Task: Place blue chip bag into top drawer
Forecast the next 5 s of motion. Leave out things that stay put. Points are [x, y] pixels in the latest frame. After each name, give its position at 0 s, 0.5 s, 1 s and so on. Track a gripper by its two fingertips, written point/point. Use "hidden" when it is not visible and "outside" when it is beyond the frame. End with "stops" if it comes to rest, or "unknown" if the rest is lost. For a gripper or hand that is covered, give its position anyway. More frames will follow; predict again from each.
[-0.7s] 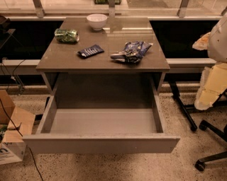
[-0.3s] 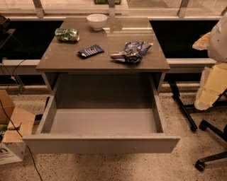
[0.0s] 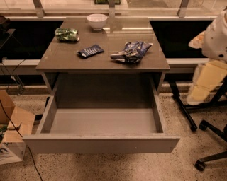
blue chip bag: [132, 52] [132, 52] [132, 52] [132, 52] [132, 52] [132, 52] [132, 52] [131, 52] [127, 53] [124, 52] [120, 51]
robot gripper: [192, 102]/[190, 44] [178, 92]/[181, 41] [169, 85]/[173, 41] [163, 79]/[166, 42] [155, 76]/[160, 42] [147, 74]/[155, 41] [138, 72]/[148, 41] [130, 69]/[139, 43] [128, 63]/[133, 47] [128, 59]/[129, 51] [125, 56]/[127, 49]

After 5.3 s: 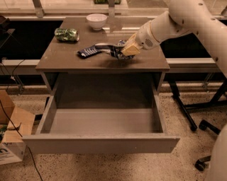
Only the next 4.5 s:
blue chip bag: [117, 50] [109, 50] [102, 58] [97, 66] [94, 69] [83, 84] [72, 98] [64, 109] [62, 113] [64, 117]
robot gripper: [123, 53]/[124, 46] [118, 54]/[118, 46] [115, 61]/[113, 53] [111, 68]/[109, 59] [107, 71]/[105, 63] [95, 85]/[93, 77] [84, 98]/[81, 91] [75, 109]/[73, 102] [72, 114]/[71, 107] [71, 116]/[70, 107]

